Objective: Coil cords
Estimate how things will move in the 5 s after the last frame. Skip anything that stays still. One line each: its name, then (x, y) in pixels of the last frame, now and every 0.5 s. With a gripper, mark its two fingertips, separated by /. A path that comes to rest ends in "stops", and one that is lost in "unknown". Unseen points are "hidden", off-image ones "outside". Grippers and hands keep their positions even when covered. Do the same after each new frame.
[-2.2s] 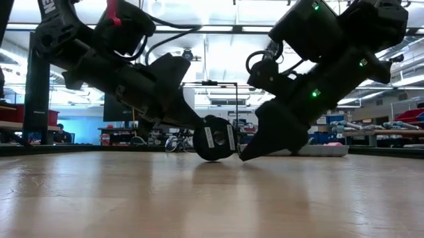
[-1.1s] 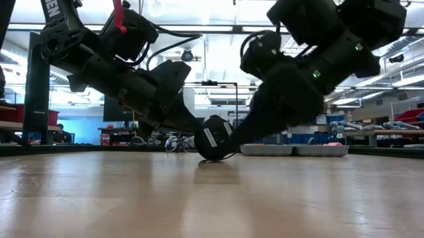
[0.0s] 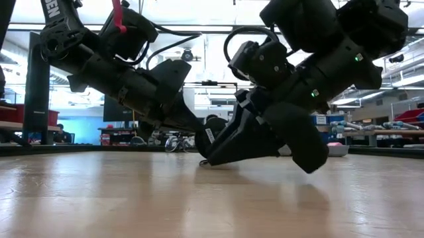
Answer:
thin black cord: (215, 145) (215, 145) (214, 144) (215, 144) (215, 144) (215, 144) (215, 144) (215, 143) (216, 141) (219, 139) (221, 137)
robot's right gripper: (211, 160)/(209, 154) (202, 161)/(200, 154) (202, 171)/(202, 170) (208, 122)/(208, 122) (231, 159)/(229, 155) (216, 170)/(212, 160) (207, 165)/(206, 158) (201, 151)/(201, 151) (215, 111)/(215, 111) (248, 134)/(248, 134) (254, 147)/(254, 147)

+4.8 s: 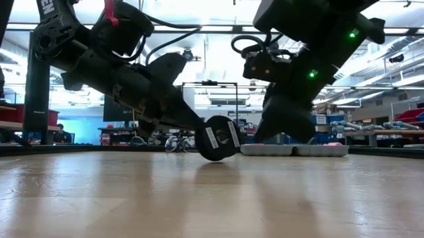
black spool with white labels: (217, 138) (221, 130) (214, 128) (210, 140) (210, 140) (222, 152) stops
thin black cord: (221, 139) (222, 134) (215, 134) (214, 145) (215, 144) (225, 151) stops
robot's left gripper: (205, 128)/(205, 128) (210, 119)/(210, 119) (208, 124)/(208, 124) (203, 132)/(203, 132) (200, 133)/(202, 132) (196, 136)/(201, 134) (190, 117)/(194, 116) (155, 84)/(154, 80) (148, 79)/(143, 74) stops
robot's right gripper: (256, 140)/(256, 140) (241, 150)/(241, 150) (227, 141)/(227, 141) (234, 149)/(234, 149) (234, 150)/(234, 149) (235, 151)/(236, 150) (266, 120)/(266, 120) (300, 123)/(300, 123) stops

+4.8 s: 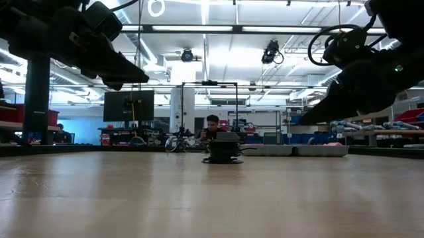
robot's left gripper: (148, 79)/(143, 74) (150, 74)/(145, 69) (151, 71)/(146, 66) (151, 71)/(146, 66) (151, 71)/(146, 66) (151, 71)/(146, 66) (159, 43)/(155, 36) (161, 33)/(158, 24) (163, 41)/(158, 24) (162, 55)/(158, 27) (180, 86)/(183, 69)

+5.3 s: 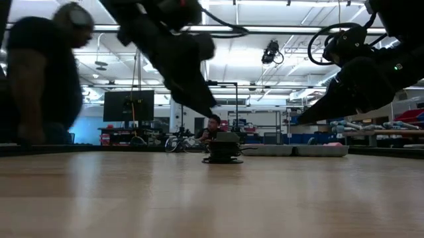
robot's left gripper: (210, 114)/(211, 104) (225, 142)/(229, 142) (229, 129)/(235, 126) (222, 133)/(228, 134) (222, 135)/(228, 135) (226, 139)/(233, 140) (224, 140)/(231, 142) (222, 141)/(230, 143) (222, 141)/(230, 143) (222, 141)/(230, 143) (228, 137)/(237, 138)
robot's right gripper: (298, 120)/(298, 120) (296, 115)/(296, 116) (294, 113)/(294, 113) (291, 107)/(291, 107) (282, 96)/(282, 96) (280, 97)/(280, 98) (260, 148)/(260, 148) (257, 140)/(257, 140) (259, 123)/(259, 123) (275, 141)/(276, 140) (272, 140)/(273, 141)

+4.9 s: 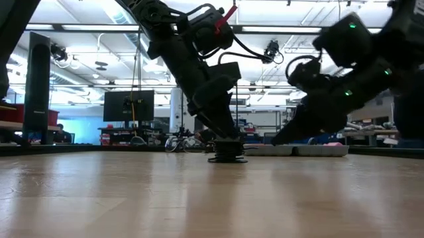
robot's right gripper: (272, 143)/(272, 141) (261, 146)/(263, 145) (258, 153)/(259, 151) (258, 152)/(258, 152) (256, 152)/(259, 155) (251, 144)/(255, 151) (254, 144)/(256, 152) (256, 150)/(255, 152) (260, 145)/(258, 146) (257, 150)/(255, 150) (251, 148)/(251, 148)

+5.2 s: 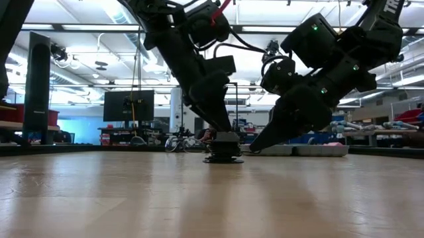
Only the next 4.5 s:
black spool with white labels: (223, 152) (223, 152) (223, 152) (216, 152) (213, 152) (212, 152) (209, 152) (205, 151) (204, 151) (200, 151)
thin black cord: (227, 151) (227, 151) (227, 151) (217, 152) (207, 153) (207, 153) (207, 153) (206, 152) stops
robot's left gripper: (220, 129)/(229, 132) (217, 133)/(225, 137) (217, 141)/(224, 146) (209, 143)/(215, 150) (208, 144)/(213, 151) (208, 143)/(213, 151) (203, 142)/(209, 147) (198, 139)/(209, 145) (200, 138)/(212, 144) (193, 140)/(202, 147)
robot's right gripper: (251, 149)/(251, 149) (251, 149)/(251, 149) (250, 148)/(250, 148) (271, 139)/(271, 139) (271, 123)/(271, 123) (248, 154)/(248, 154) (242, 146)/(243, 146) (236, 137)/(237, 138) (221, 156)/(225, 157) (242, 161)/(242, 161)

